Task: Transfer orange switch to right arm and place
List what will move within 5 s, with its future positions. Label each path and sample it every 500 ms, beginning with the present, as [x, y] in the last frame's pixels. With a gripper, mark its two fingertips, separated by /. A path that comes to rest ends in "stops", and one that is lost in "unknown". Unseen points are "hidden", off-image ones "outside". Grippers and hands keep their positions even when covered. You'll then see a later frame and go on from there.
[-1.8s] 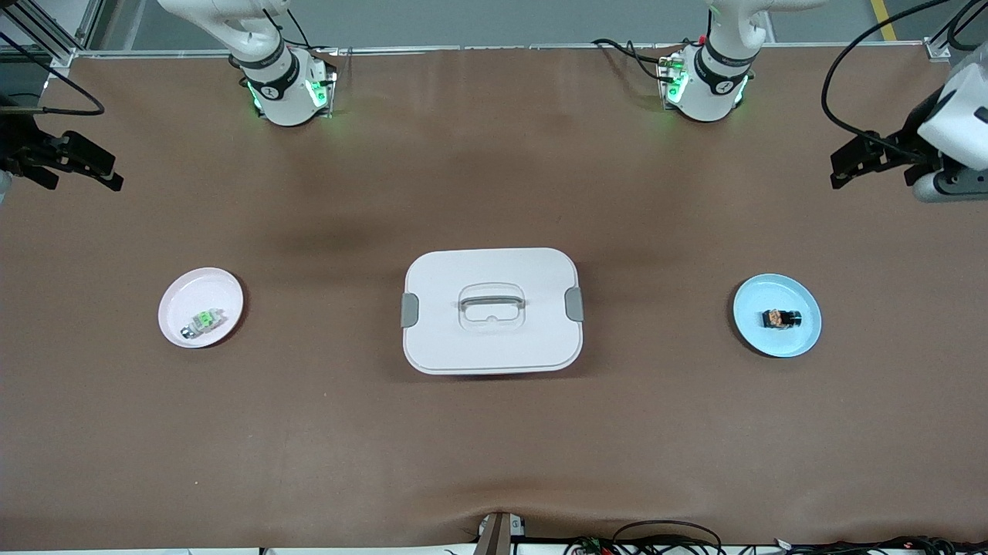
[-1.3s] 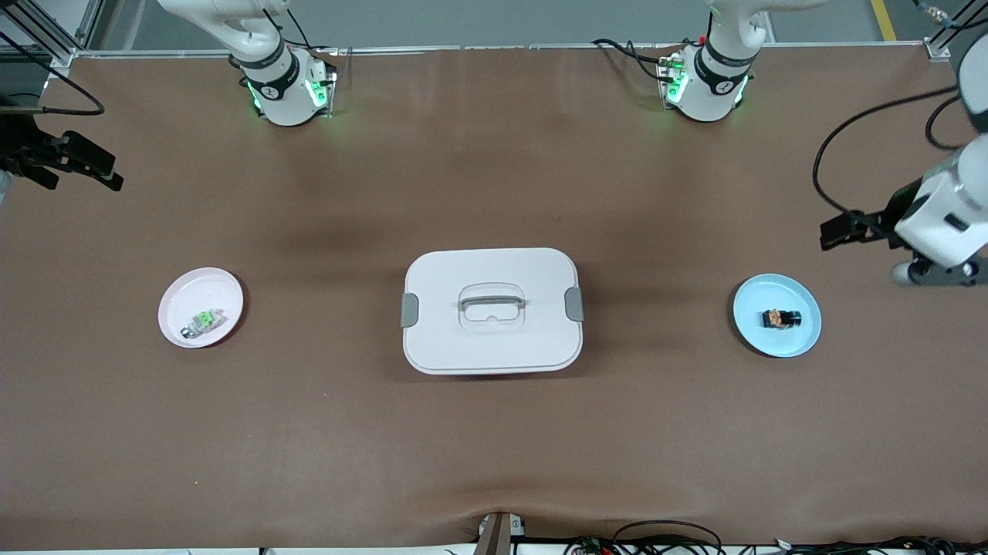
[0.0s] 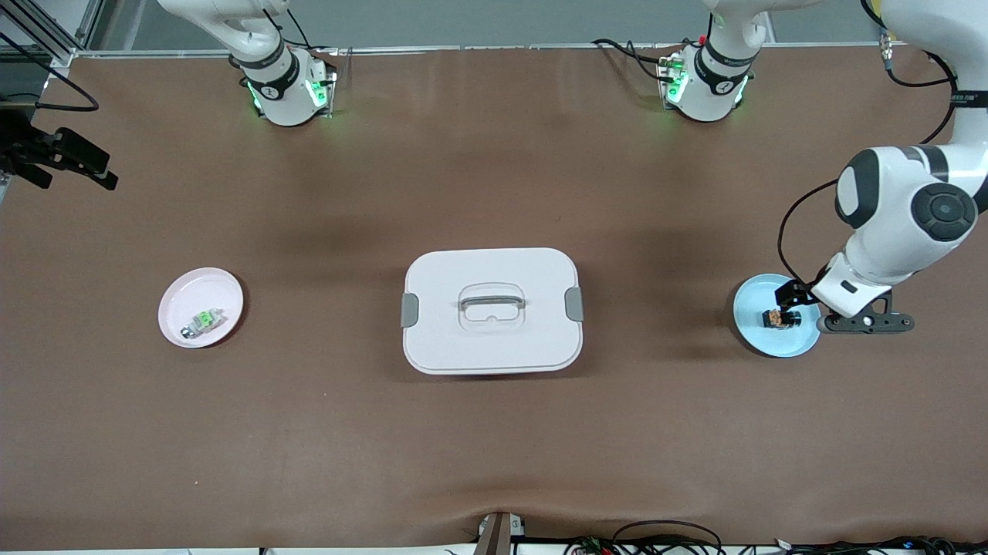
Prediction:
orange and black switch: [781, 319] [781, 319] [781, 319] [781, 319] [781, 319] [781, 319] [783, 320] [772, 320] [735, 315] [676, 312] [601, 307]
robot's left gripper: [785, 308]/[834, 308] [772, 312]/[819, 313] [774, 316]/[818, 319] [767, 316]/[810, 319] [761, 317]/[803, 320] [760, 317]/[798, 320] [767, 320]/[799, 322] [777, 320]/[811, 322] [737, 312]/[771, 309] [675, 315]/[700, 299] [588, 317]/[606, 288]
robot's right gripper: [53, 183]/[114, 185] [49, 180]/[110, 182] [53, 167]/[115, 168] [97, 154]/[159, 157] [145, 147]/[205, 152] [190, 147]/[248, 151] [261, 146]/[316, 153] [320, 145]/[371, 148] [337, 164]/[386, 162] [348, 168]/[392, 161] [365, 172]/[400, 165]

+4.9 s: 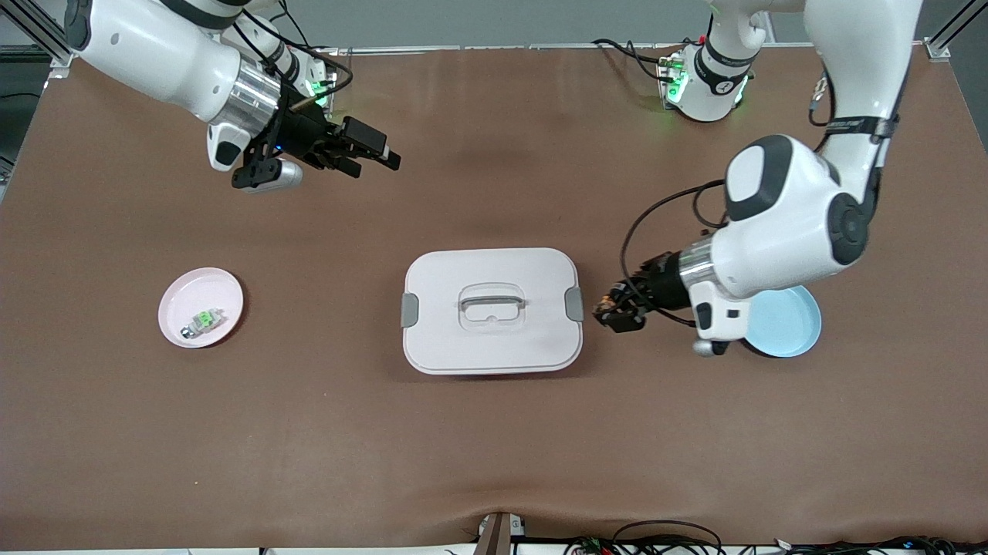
orange and black switch: [608, 310] [548, 283] [493, 257] [480, 250] [475, 251] [474, 252] [474, 253] [474, 253] [474, 253] [474, 253] [453, 225]
robot's left gripper: [599, 318]/[617, 290] [529, 299]/[542, 264] [485, 265]/[500, 231] [472, 255]/[489, 222] [468, 256]/[484, 223] [464, 260]/[479, 227] [463, 260]/[479, 227] [464, 261]/[479, 228] [465, 266]/[484, 226] [495, 292]/[516, 249] [592, 325]/[622, 288]
robot's right gripper: [363, 172]/[399, 165] [402, 173]/[432, 165] [418, 190]/[448, 186] [436, 228]/[469, 229] [448, 239]/[480, 242] [461, 243]/[494, 245] [474, 247]/[491, 248] [476, 248]/[489, 249] [476, 248]/[489, 249] [477, 246]/[490, 246] [458, 216]/[473, 215]

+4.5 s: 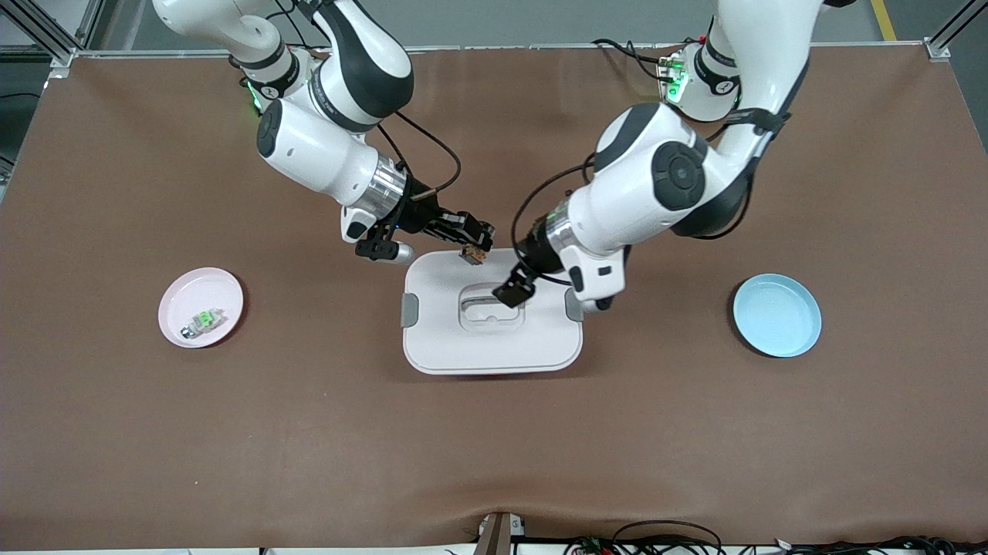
orange and black switch: [474, 253] [452, 225] [380, 205] [296, 178] [223, 189] [173, 214] [145, 254] [148, 275] [174, 278] [190, 281] [197, 284]
robot's left gripper: [497, 294]/[518, 250] [595, 326]/[626, 289] [703, 347]/[749, 322] [812, 331]/[868, 315] [845, 286]/[909, 275] [886, 223]/[957, 215] [883, 187]/[951, 179] [850, 187]/[918, 184] [836, 188]/[903, 186] stops
robot's right gripper: [477, 245]/[490, 246] [457, 216]/[472, 214] [378, 197]/[395, 193] [288, 172]/[308, 165] [202, 185]/[221, 173] [166, 213]/[184, 199] [131, 267]/[144, 251] [125, 294]/[133, 277] [168, 285]/[174, 270] [191, 294]/[196, 279] [194, 292]/[197, 278]

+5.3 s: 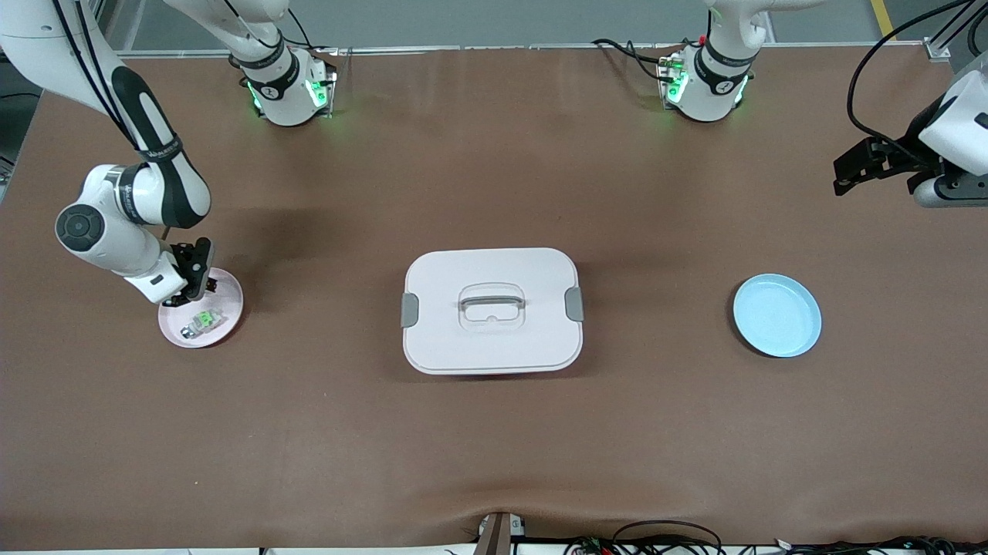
robot's right gripper: [196, 292]/[199, 279] [193, 299]/[199, 274] [177, 312]/[191, 274] [155, 303]/[185, 270] [137, 294]/[182, 274] [124, 284]/[175, 278] [104, 254]/[156, 260] [41, 238]/[103, 246] [15, 227]/[81, 234] [38, 210]/[102, 213] [45, 198]/[109, 196]

